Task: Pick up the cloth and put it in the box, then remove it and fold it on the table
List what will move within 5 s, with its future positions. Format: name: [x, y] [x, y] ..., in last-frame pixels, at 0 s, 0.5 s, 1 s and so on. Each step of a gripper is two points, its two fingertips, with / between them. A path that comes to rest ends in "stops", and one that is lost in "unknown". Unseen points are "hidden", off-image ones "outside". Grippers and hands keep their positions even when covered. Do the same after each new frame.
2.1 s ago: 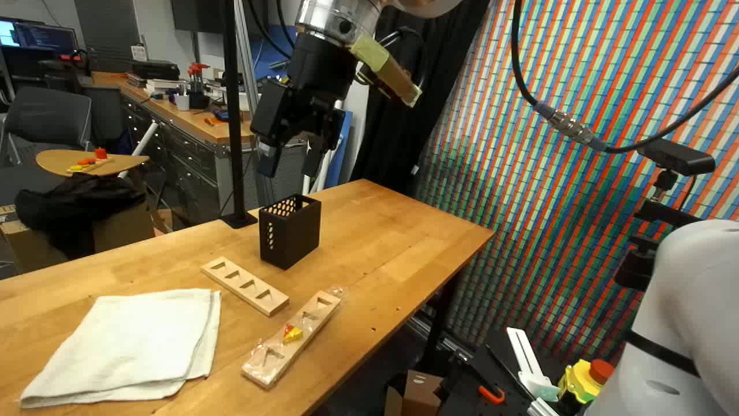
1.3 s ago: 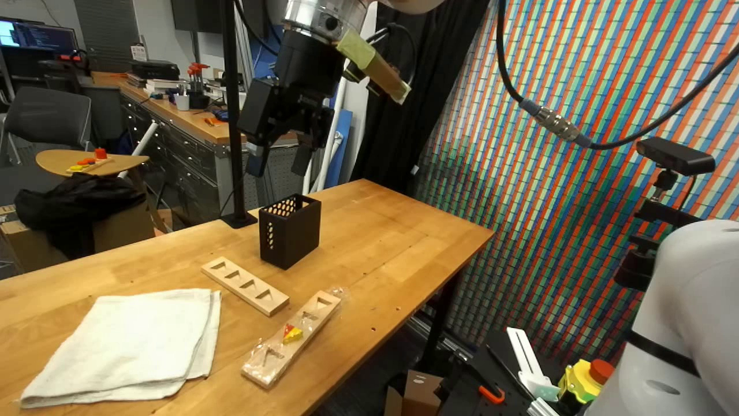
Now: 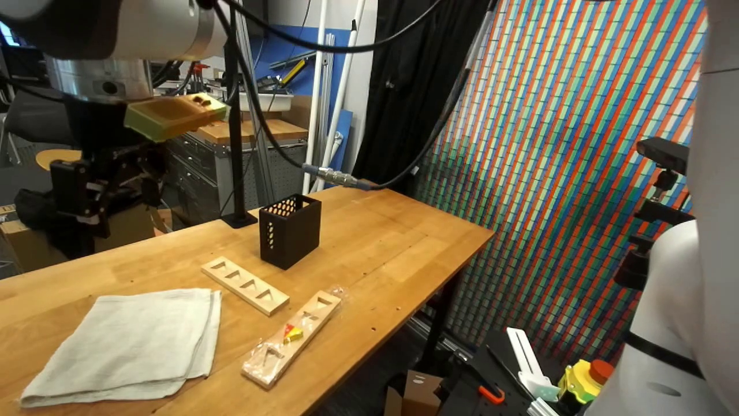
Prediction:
white cloth: [134, 347] [134, 347] [134, 347] [127, 350] [112, 356] [99, 334] [121, 264] [191, 190] [253, 158] [284, 162] [290, 179]
gripper: [152, 204]/[106, 233] [141, 246]/[103, 278] [150, 309]/[121, 346] [148, 331]/[123, 367] [122, 359]/[111, 374] [92, 341]/[92, 341] [117, 255]/[117, 255] [196, 176]/[196, 177] [264, 145]/[263, 145] [292, 155]/[292, 155] [279, 188]/[279, 188]

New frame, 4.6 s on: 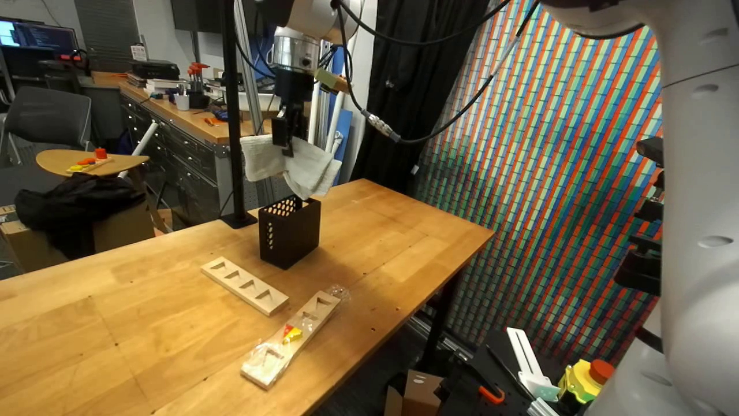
white cloth: [290, 163] [290, 182] [290, 202] [288, 209] [286, 214] stops
gripper: [290, 160]/[290, 160] [280, 195]/[280, 195] [290, 205]/[290, 205] [282, 225]/[282, 225] [283, 225]/[282, 226] [285, 195]/[275, 195] [284, 176]/[273, 175] [279, 180]/[276, 179] [278, 182]/[277, 182] [274, 195]/[274, 195] [283, 204]/[282, 204]

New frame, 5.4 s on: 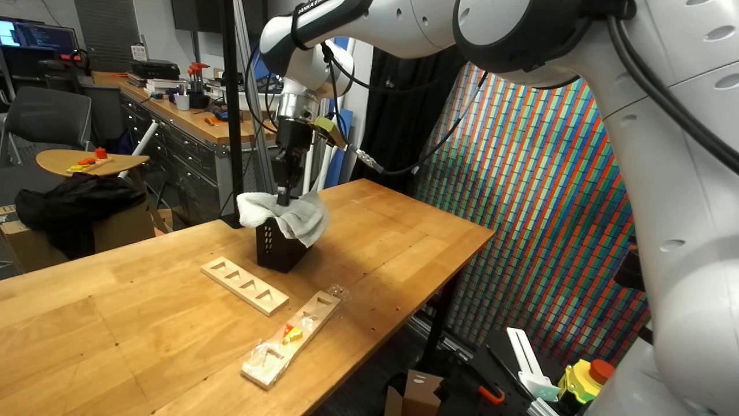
gripper: [285, 206]/[284, 206] [281, 209]/[280, 209] [281, 203]/[281, 203] [283, 203]/[283, 203] [287, 208]/[287, 208] [289, 214]/[289, 214] [294, 226]/[293, 226] [293, 226]/[293, 226] [288, 192]/[288, 192] [296, 164]/[296, 164] [310, 172]/[309, 172]

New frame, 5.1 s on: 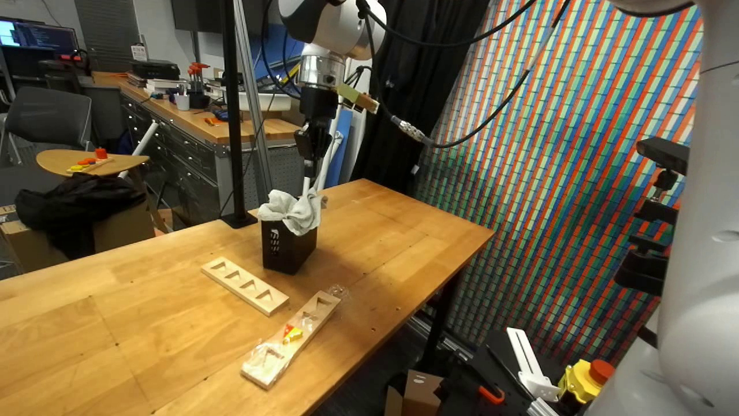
gripper: [312, 178]/[312, 178] [327, 199]/[327, 199] [332, 211]/[332, 212] [328, 216]/[327, 216] [317, 207]/[316, 208] [303, 202]/[303, 202] [292, 203]/[291, 203] [289, 203]/[289, 203] [286, 222]/[286, 222] [286, 240]/[286, 240] [285, 233]/[285, 234]

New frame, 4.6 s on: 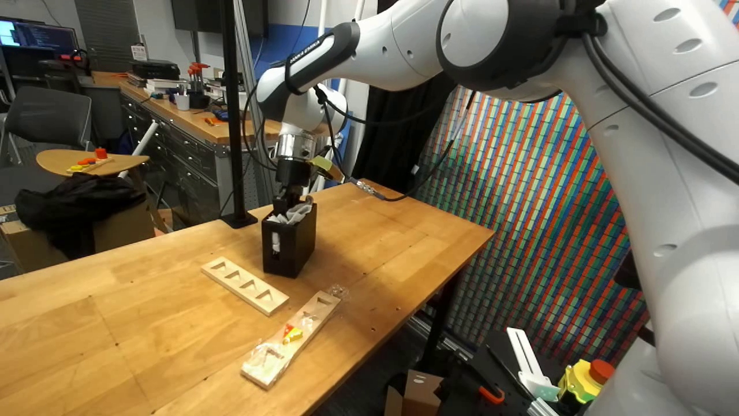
gripper: [286, 241]/[286, 241] [285, 226]/[284, 226] [283, 189]/[283, 189] [287, 198]/[286, 198] [286, 210]/[285, 210] [285, 220]/[284, 220] [286, 223]/[286, 223] [287, 230]/[286, 230] [287, 243]/[287, 243] [284, 226]/[284, 226] [283, 188]/[282, 188]

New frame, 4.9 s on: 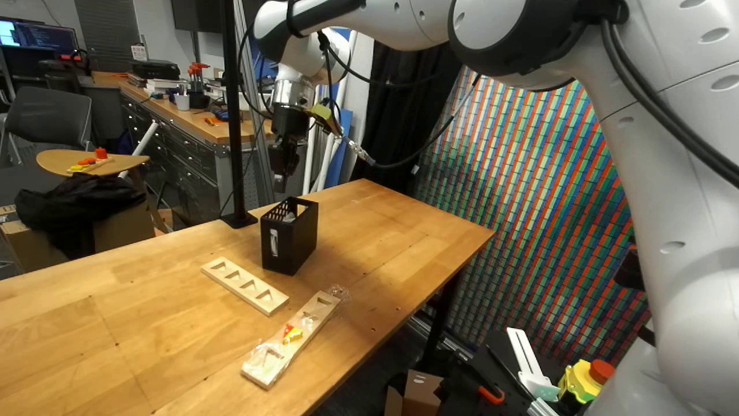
gripper: [282, 194]/[281, 194] [289, 188]/[287, 188] [294, 186]/[285, 188] [292, 192]/[285, 193] [294, 197]/[287, 199] [294, 209]/[288, 211] [293, 225]/[287, 227] [290, 232]/[286, 234] [289, 237]/[289, 237] [288, 231]/[287, 231] [287, 214]/[287, 214]

